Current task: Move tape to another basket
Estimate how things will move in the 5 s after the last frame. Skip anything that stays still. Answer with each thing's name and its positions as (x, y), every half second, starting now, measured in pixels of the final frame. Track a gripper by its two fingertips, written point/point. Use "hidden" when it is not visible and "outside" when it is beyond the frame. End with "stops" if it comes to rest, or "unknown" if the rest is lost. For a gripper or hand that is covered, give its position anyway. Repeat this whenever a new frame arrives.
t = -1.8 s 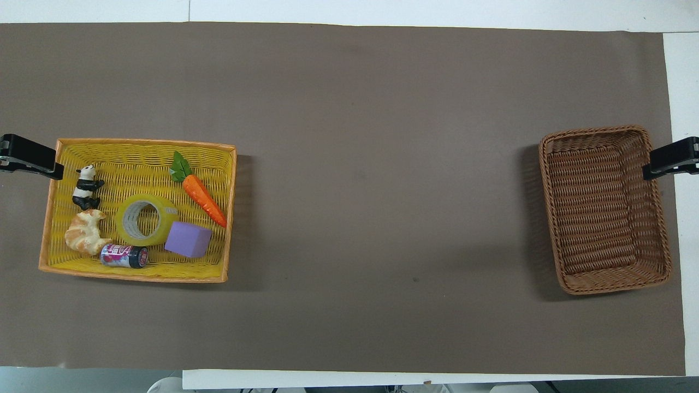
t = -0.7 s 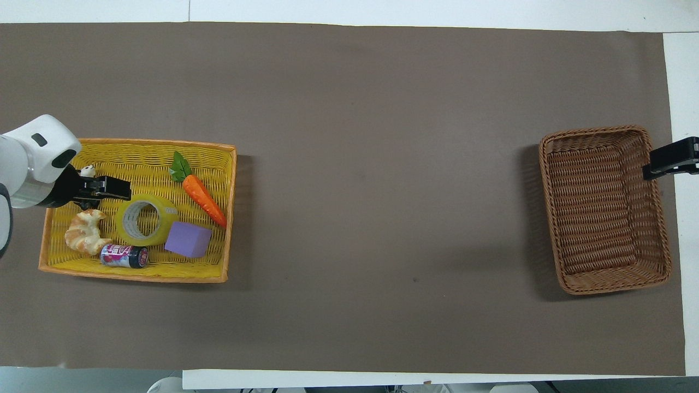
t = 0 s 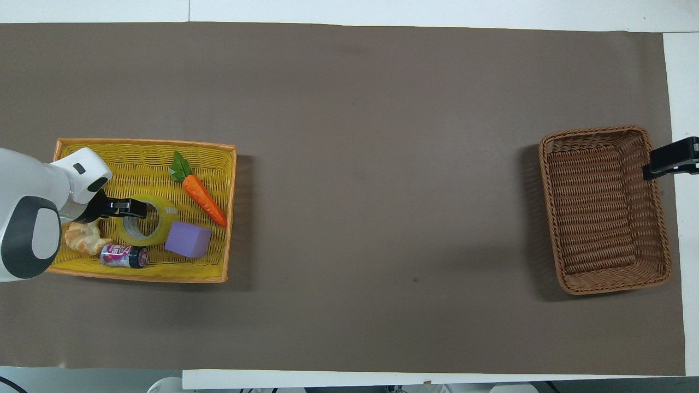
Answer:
yellow tape roll: (146, 219) (146, 219) (146, 215) (142, 202) (177, 169) (280, 167) (317, 172) (328, 177) stops
robot's left gripper: (144, 211)/(110, 211) (145, 214)/(116, 214) (150, 220)/(127, 220) (127, 202)/(118, 202) (172, 169)/(162, 169) (273, 169)/(263, 170) (317, 181)/(307, 182) (315, 176)/(305, 177) stops
robot's right gripper: outside/(648, 173) outside/(648, 173) outside/(648, 173) outside/(648, 173) outside/(648, 173) outside/(648, 173) outside/(648, 173) (691, 187)/(633, 184) (529, 163)/(493, 164) (393, 164)/(356, 169) (379, 159)/(349, 156)

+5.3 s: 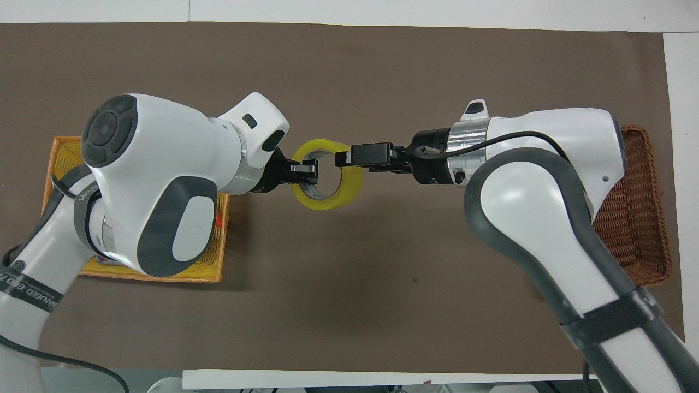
yellow tape roll: (327, 175) (327, 175) (325, 174) (337, 172) (423, 178) (563, 193) (603, 219) (599, 225) (605, 223) stops
robot's left gripper: (314, 175)/(304, 176) (313, 175)/(304, 175) (312, 175)/(303, 175) (320, 169)/(294, 173) (230, 142)/(184, 155) (103, 119)/(57, 137) (55, 134)/(5, 149) (54, 146)/outside (37, 158)/outside (41, 161)/outside (44, 161)/outside
robot's right gripper: (371, 166)/(341, 160) (360, 172)/(332, 167) (354, 172)/(336, 169) (360, 173)/(343, 169) (430, 169)/(417, 165) (582, 191)/(578, 190) (621, 216)/(618, 218) (615, 219)/(612, 223) (624, 217)/(618, 223) (655, 182)/(632, 197) (680, 175)/(636, 180)

